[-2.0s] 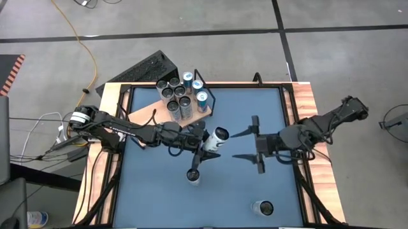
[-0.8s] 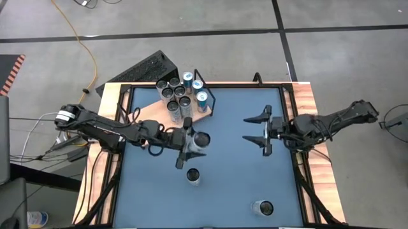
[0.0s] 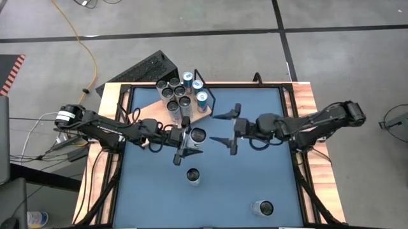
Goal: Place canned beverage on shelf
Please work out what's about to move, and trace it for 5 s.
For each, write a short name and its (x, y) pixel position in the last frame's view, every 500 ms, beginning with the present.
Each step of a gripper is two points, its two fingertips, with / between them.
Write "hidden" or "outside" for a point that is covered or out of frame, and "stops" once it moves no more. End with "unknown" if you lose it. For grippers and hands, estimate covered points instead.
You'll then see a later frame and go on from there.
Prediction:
silver can with black lid: (196, 138) (196, 139) (197, 137) (197, 137) (197, 139) (201, 139) (205, 140) (209, 141) stops
robot's left gripper: (205, 138)/(203, 151) (205, 138)/(203, 151) (206, 135)/(204, 148) (206, 134)/(204, 147) (205, 137)/(202, 153) (182, 122)/(185, 137) (186, 118)/(189, 134) (198, 123)/(198, 141) (205, 126)/(203, 144) (206, 127)/(203, 145) (208, 130)/(205, 147)
robot's right gripper: (210, 136)/(212, 117) (200, 149)/(198, 130) (195, 147)/(193, 130) (195, 145)/(194, 134) (196, 148)/(194, 136) (200, 148)/(198, 137) (203, 144)/(202, 134) (207, 146)/(207, 136) stops

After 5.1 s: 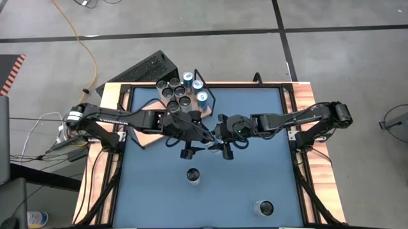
silver can with black lid: (210, 141) (210, 143) (208, 144) (204, 141) (196, 135) (169, 122) (148, 109) (145, 110) (149, 107) (151, 101) (152, 99)
robot's left gripper: (208, 131)/(206, 148) (209, 133)/(205, 150) (209, 134)/(206, 148) (208, 135)/(205, 147) (200, 129)/(199, 141) (174, 118)/(174, 131) (144, 99)/(148, 110) (143, 97)/(147, 107) (150, 96)/(151, 107) (148, 89)/(150, 99) (149, 87)/(151, 97)
robot's right gripper: (208, 146)/(207, 137) (207, 148)/(206, 138) (207, 149)/(206, 140) (208, 152)/(207, 139) (216, 153)/(215, 139) (231, 150)/(231, 136) stops

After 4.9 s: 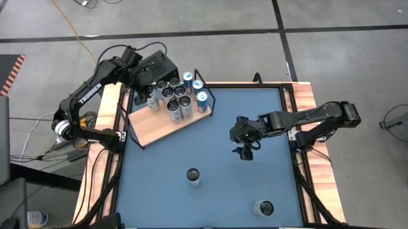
robot's left gripper: (149, 87)/(151, 97) (148, 87)/(150, 96) (148, 89)/(150, 99) (147, 90)/(150, 99) (144, 88)/(148, 101) (139, 90)/(145, 101) (135, 98)/(141, 110) (146, 98)/(149, 113) (159, 102)/(161, 119) (166, 110)/(168, 127) (166, 108)/(168, 125)
robot's right gripper: (232, 151)/(231, 136) (232, 151)/(231, 136) (232, 151)/(231, 136) (232, 152)/(231, 137) (232, 152)/(231, 138) (232, 152)/(231, 138) (224, 152)/(223, 137) (199, 165)/(196, 149) (195, 173)/(191, 157) (191, 179)/(187, 164) (194, 183)/(189, 166)

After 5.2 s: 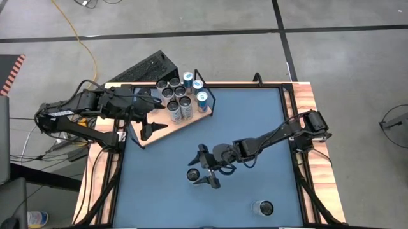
silver can with black lid: (193, 177) (193, 177) (193, 175) (199, 161) (209, 164) (217, 182) (225, 201) (233, 212) (241, 223) (244, 219) (250, 213)
robot's left gripper: (166, 108)/(168, 125) (165, 105)/(169, 121) (164, 105)/(168, 121) (167, 104)/(173, 119) (175, 108)/(181, 124) (178, 122)/(179, 140) (192, 141)/(184, 160) (218, 174)/(202, 187) (224, 191)/(204, 195) (217, 204)/(199, 205) (215, 208)/(198, 210)
robot's right gripper: (193, 183)/(189, 166) (193, 183)/(189, 168) (188, 177)/(187, 165) (190, 158)/(194, 150) (197, 149)/(202, 140) (196, 190)/(190, 179) (236, 210)/(223, 201) outside/(250, 227) outside outside/(253, 223) (276, 216)/(263, 209)

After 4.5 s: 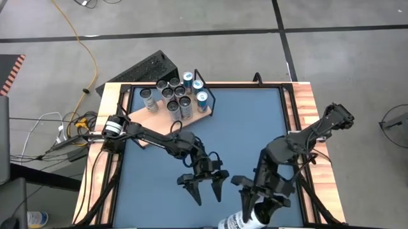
silver can with black lid: (244, 219) (250, 213) (251, 204) (249, 197) (250, 195) (243, 198) (227, 192) (228, 183) (226, 176) (224, 173) (224, 172)
robot's left gripper: (218, 202)/(200, 204) (215, 208)/(198, 210) (217, 209)/(198, 210) (223, 204)/(208, 207) (240, 177)/(230, 187) (238, 177)/(227, 186) (240, 166)/(231, 178) (233, 164)/(221, 177) (230, 175)/(216, 188) (230, 174)/(217, 188) (230, 175)/(221, 184)
robot's right gripper: outside/(251, 224) (276, 217)/(262, 210) (263, 207)/(251, 202) (276, 200)/(260, 197) (268, 199)/(253, 194) (260, 203)/(245, 196) (233, 201)/(223, 186) (232, 192)/(225, 177) (226, 184)/(221, 168) (222, 180)/(217, 165) (223, 181)/(217, 165)

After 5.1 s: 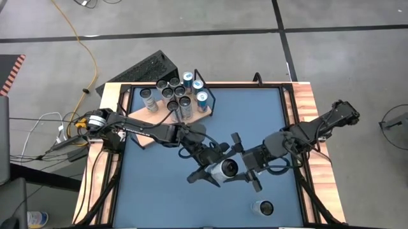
silver can with black lid: (224, 171) (224, 169) (230, 146) (225, 124) (219, 117) (218, 117) (218, 117) (219, 117) (219, 117) (221, 128) (221, 148)
robot's left gripper: (230, 174)/(222, 184) (230, 172)/(223, 182) (232, 148)/(230, 160) (222, 118)/(227, 129) (214, 111)/(219, 121) (212, 109)/(218, 119) (213, 109)/(218, 119) (213, 109)/(219, 119) (215, 110)/(220, 121) (223, 125)/(224, 141) (223, 149)/(216, 163)
robot's right gripper: (224, 181)/(217, 165) (233, 180)/(224, 162) (241, 150)/(242, 130) (239, 134)/(247, 119) (234, 132)/(242, 116) (228, 126)/(238, 108) (222, 119)/(231, 102) (221, 121)/(227, 108) (222, 120)/(226, 110) (223, 129)/(226, 118) (227, 148)/(226, 135)

